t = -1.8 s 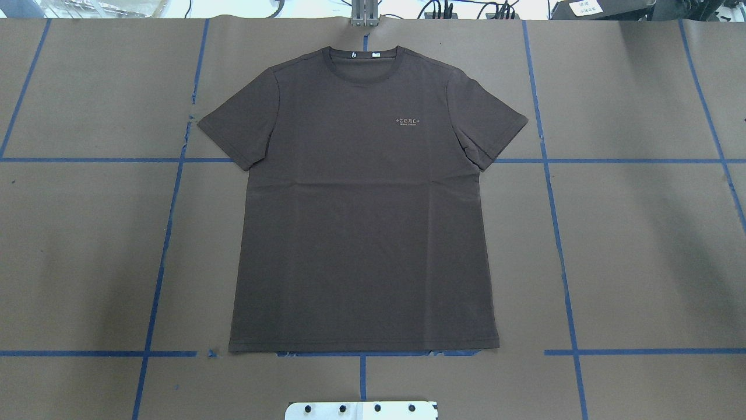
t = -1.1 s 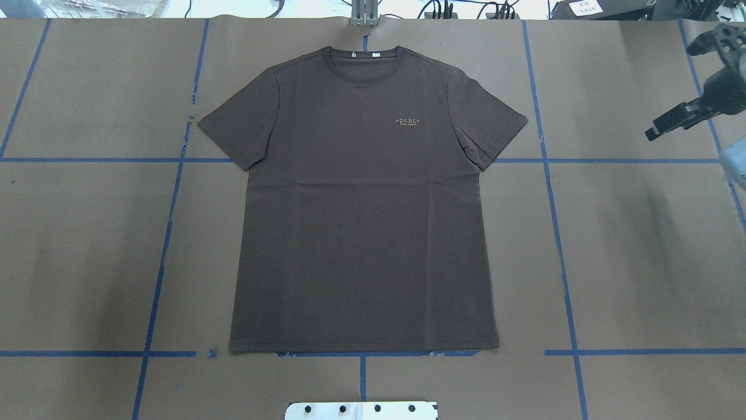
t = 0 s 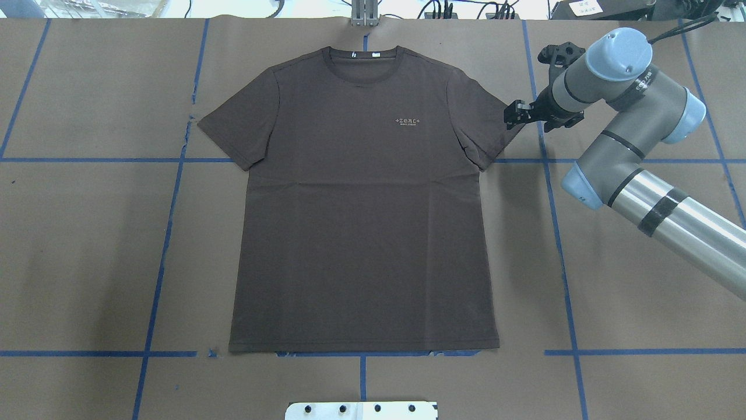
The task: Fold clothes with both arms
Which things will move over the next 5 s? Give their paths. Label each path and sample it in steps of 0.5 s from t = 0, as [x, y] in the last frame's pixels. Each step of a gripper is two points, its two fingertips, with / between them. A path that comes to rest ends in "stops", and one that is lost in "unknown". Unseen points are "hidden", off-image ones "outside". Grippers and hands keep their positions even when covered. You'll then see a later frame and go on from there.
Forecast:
robot's left gripper: outside outside outside outside outside outside outside outside outside [12, 118]/[46, 116] [148, 119]/[185, 113]
robot's right gripper: [508, 126]/[541, 128] [511, 122]/[536, 123] [511, 117]/[536, 119] [513, 117]/[534, 119] [520, 118]/[526, 119] [505, 108]/[505, 108] [435, 95]/[436, 95] [406, 97]/[415, 100] [385, 98]/[418, 108] [406, 96]/[445, 111] [457, 100]/[495, 116]

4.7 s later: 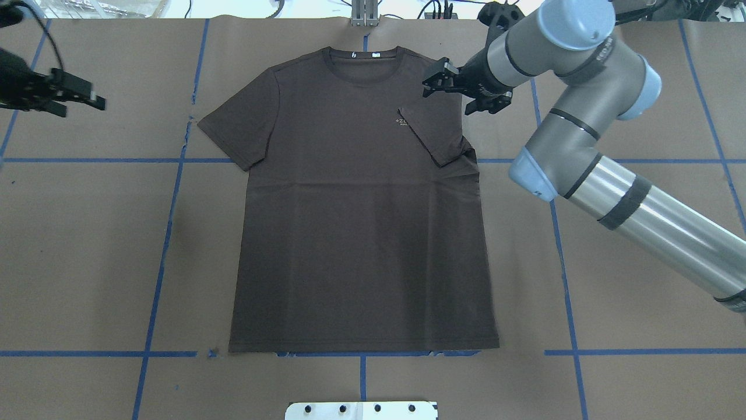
robot's left gripper: [64, 114]/[100, 108] [168, 118]/[206, 111] [187, 117]/[222, 112] [188, 124]/[216, 121] [188, 131]/[214, 127] [193, 131]/[214, 128] [207, 128]/[207, 128] [228, 114]/[229, 114] [270, 113]/[271, 113] [291, 120]/[297, 118] [303, 152]/[329, 143]
robot's right gripper: [425, 95]/[463, 110] [467, 104]/[504, 121] [473, 107]/[510, 124] [474, 109]/[512, 125] [475, 109]/[513, 126] [476, 109]/[514, 125] [477, 109]/[514, 126] [478, 111]/[516, 127] [479, 113]/[517, 129] [477, 112]/[515, 129] [453, 138]/[492, 157]

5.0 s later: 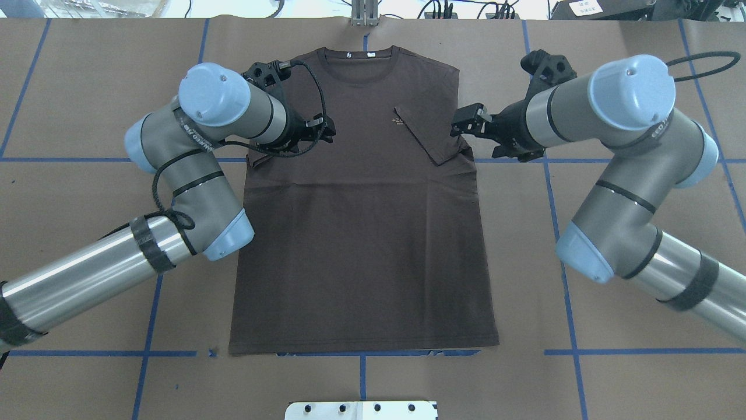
robot's left gripper: [301, 147]/[327, 139] [287, 206]/[323, 195] [277, 218]/[317, 204] [277, 218]/[317, 204] [277, 216]/[316, 201] [276, 214]/[315, 199] [276, 214]/[315, 199] [275, 214]/[314, 199] [265, 262]/[303, 245] [228, 317]/[271, 300] [224, 358]/[267, 340]
robot's right gripper: [455, 131]/[494, 150] [429, 222]/[469, 249] [453, 303]/[489, 326] [466, 326]/[501, 351] [473, 330]/[505, 353] [477, 331]/[505, 351] [483, 332]/[505, 348] [493, 339]/[493, 340] stops

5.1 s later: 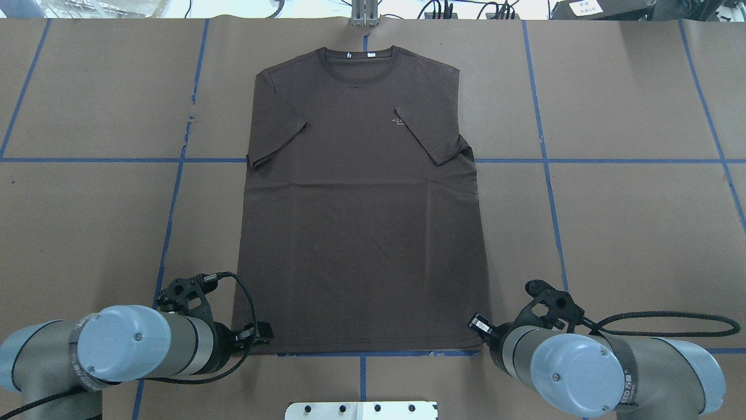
dark brown T-shirt: [361, 205] [361, 205] [361, 205] [361, 205] [361, 205] [366, 213] [371, 221] [373, 219] [371, 189] [370, 169] [368, 146]
robot's left gripper: [223, 362]/[265, 344] [223, 359]/[260, 343] [220, 354]/[255, 339] [222, 354]/[253, 341] [235, 349]/[244, 345] [245, 347]/[246, 347] [253, 354]/[253, 353] [256, 347]/[257, 347] [265, 251]/[266, 251] [253, 160]/[254, 159] [247, 107]/[247, 107]
robot's right gripper: [489, 336]/[490, 337] [489, 336]/[490, 337] [489, 336]/[490, 337] [488, 336]/[489, 336] [489, 336]/[490, 336] [491, 335]/[492, 336] [510, 357]/[511, 358] [505, 340]/[506, 340] [485, 249]/[486, 250] [483, 158]/[484, 158] [487, 117]/[488, 118]

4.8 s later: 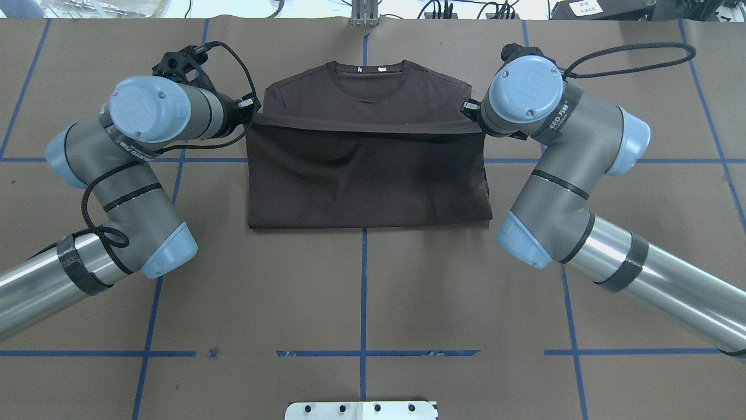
robot's left gripper: [247, 120]/[247, 120] [255, 92]/[255, 92] [256, 78]/[257, 78] [258, 78]/[259, 78] [259, 82]/[260, 81] [260, 82]/[269, 78] [253, 96]/[269, 88] stops
robot's right gripper: [488, 128]/[489, 128] [488, 99]/[489, 99] [485, 85]/[486, 86] [484, 84]/[485, 84] [477, 90]/[479, 90] [462, 83]/[474, 88] [482, 128]/[500, 137] [487, 179]/[509, 193] [474, 180]/[496, 196] stops

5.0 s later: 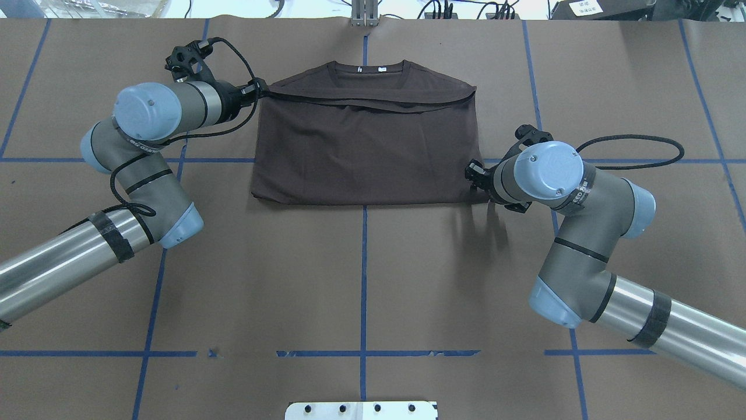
dark brown T-shirt: [368, 136] [374, 147] [414, 205] [440, 270] [445, 293] stops
robot's left gripper: [250, 101]/[268, 92] [252, 99]/[270, 90] [264, 98]/[282, 88] [282, 119]/[302, 107] [292, 159]/[313, 141] [297, 240]/[321, 224] [295, 261]/[318, 249] [293, 262]/[313, 251] [292, 260]/[309, 251] [292, 256]/[302, 251] [301, 255]/[301, 254]
robot's right gripper: [476, 184]/[495, 198] [484, 194]/[484, 194] [509, 263]/[509, 263] [516, 399]/[517, 400] [500, 387]/[528, 402] [482, 278]/[522, 310] [481, 232]/[518, 265] stops

